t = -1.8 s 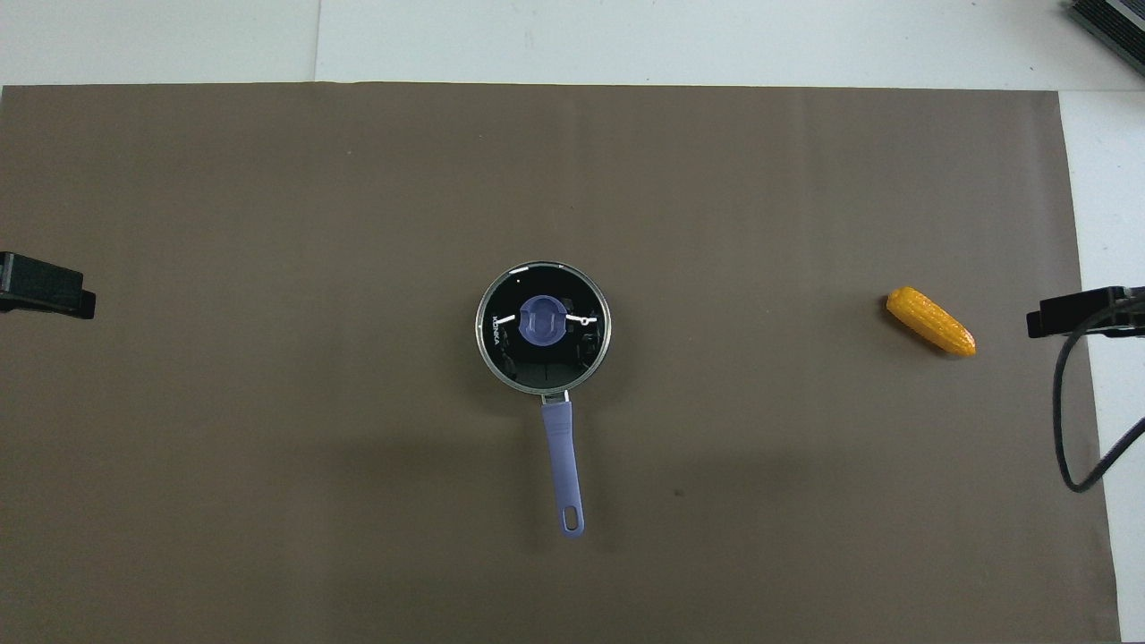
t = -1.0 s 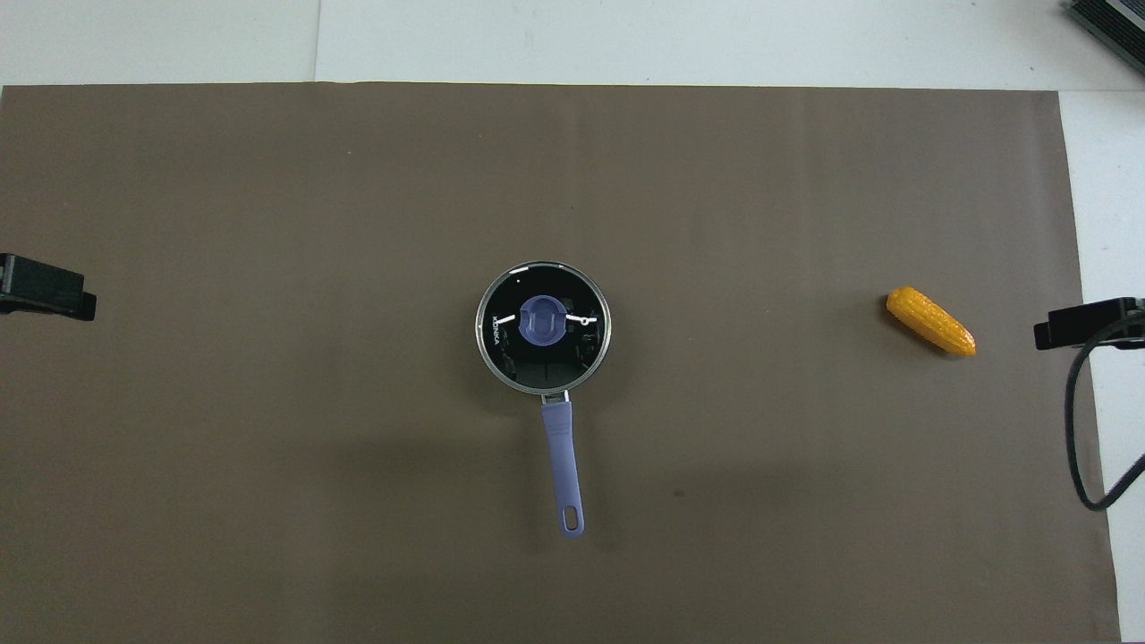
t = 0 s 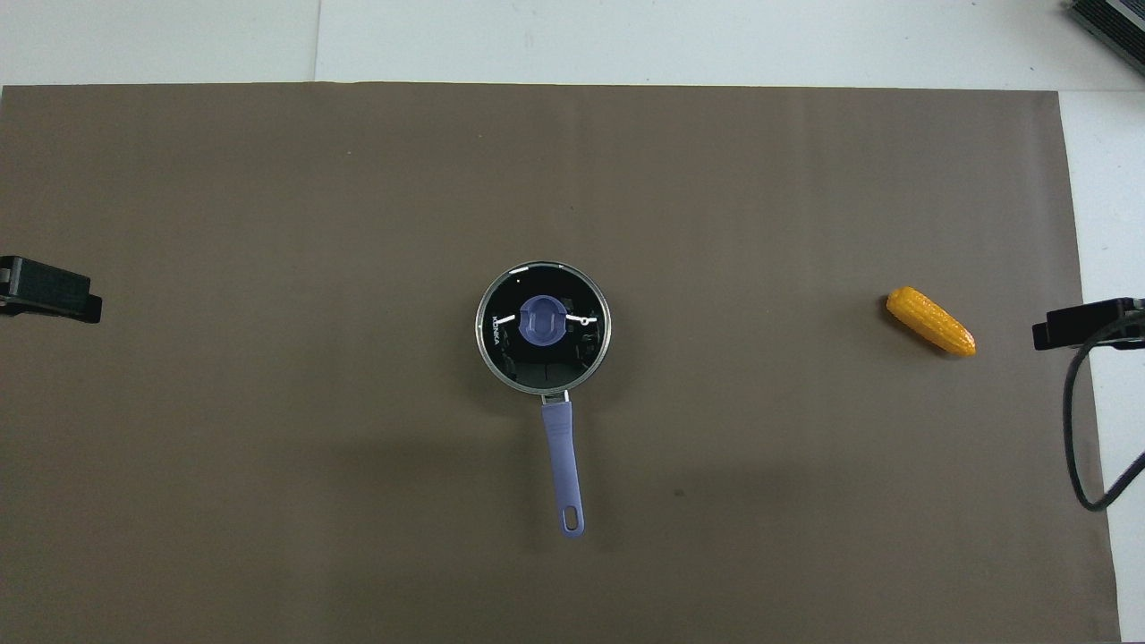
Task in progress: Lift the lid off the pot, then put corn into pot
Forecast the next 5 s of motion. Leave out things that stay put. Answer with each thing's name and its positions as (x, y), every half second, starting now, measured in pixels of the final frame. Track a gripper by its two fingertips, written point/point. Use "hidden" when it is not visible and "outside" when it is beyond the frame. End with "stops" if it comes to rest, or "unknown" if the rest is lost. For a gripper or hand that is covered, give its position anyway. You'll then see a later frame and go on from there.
glass lid with blue knob: (542, 327) (542, 327) (542, 327) (542, 327) (542, 327) (542, 327) (542, 327) (540, 326) (540, 323) (528, 310) (425, 276)
yellow corn cob: (930, 322) (930, 322) (930, 322) (930, 322) (930, 322) (930, 322) (930, 322) (930, 322) (921, 323) (945, 298) (945, 291)
robot's left gripper: (86, 309)/outside (170, 327)/(67, 319) (275, 331)/(184, 315) (405, 334)/(324, 318) (508, 335)/(434, 327) (574, 323)/(501, 322) (571, 311)/(500, 311) (564, 312)/(515, 312) (562, 311)/(518, 312) (547, 289)/(501, 293) (449, 257)/(400, 257)
robot's right gripper: (1143, 336)/(1043, 337) (1143, 336)/(1043, 337) (1143, 335)/(1042, 337) (1090, 312)/(1001, 333) (1014, 301)/(952, 342) (976, 297)/(926, 338) (968, 306)/(927, 348) (953, 309)/(915, 350) (923, 320)/(908, 336) (949, 294)/(931, 308) (972, 293)/(950, 305)

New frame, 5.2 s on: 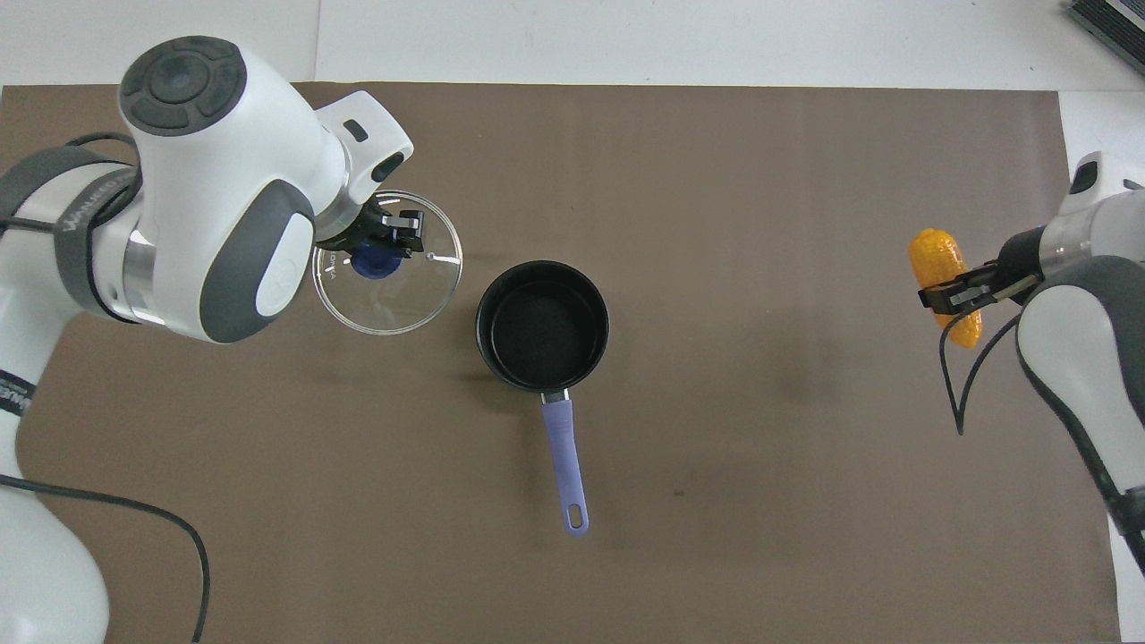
glass lid with blue knob: (386, 263) (266, 258) (212, 294) (176, 358) (181, 379) stops
yellow corn cob: (945, 288) (797, 295) (682, 299) hidden hidden hidden hidden hidden (544, 333) stops
robot's left gripper: (403, 247)/(355, 244) (282, 246)/(237, 236) (220, 286)/(178, 275) (179, 352)/(139, 342) (185, 373)/(147, 363) (180, 344)/(116, 327) (218, 294)/(144, 291) (196, 274)/(113, 277) (159, 273)/(68, 277) (133, 273)/(35, 277) (130, 274)/(31, 277)
robot's right gripper: (947, 287)/(924, 298) (812, 298)/(784, 306) (691, 309)/(662, 313) (576, 316)/(548, 318) (557, 309)/(531, 310) (553, 316)/(527, 317) (562, 329)/(537, 331) (565, 334)/(540, 336) (586, 316)/(521, 320) (684, 262)/(608, 260) (869, 239)/(782, 237)

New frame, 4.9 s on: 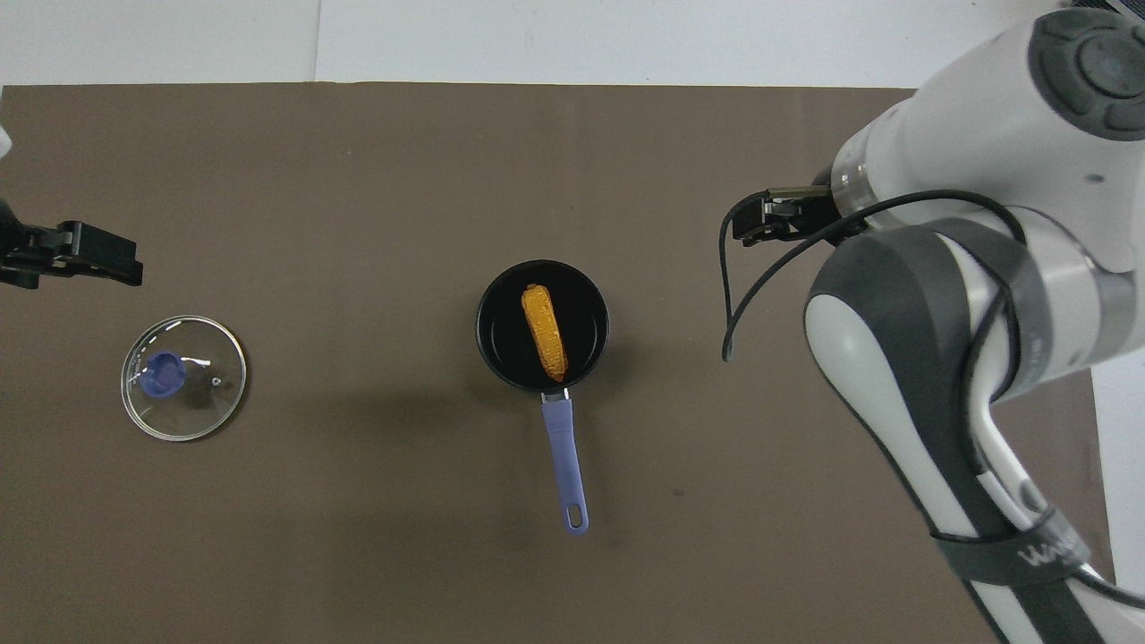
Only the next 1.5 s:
robot's right gripper: (837, 238)/(752, 236) (961, 261)/(865, 255) (1061, 290)/(956, 288) (1086, 306)/(983, 306)

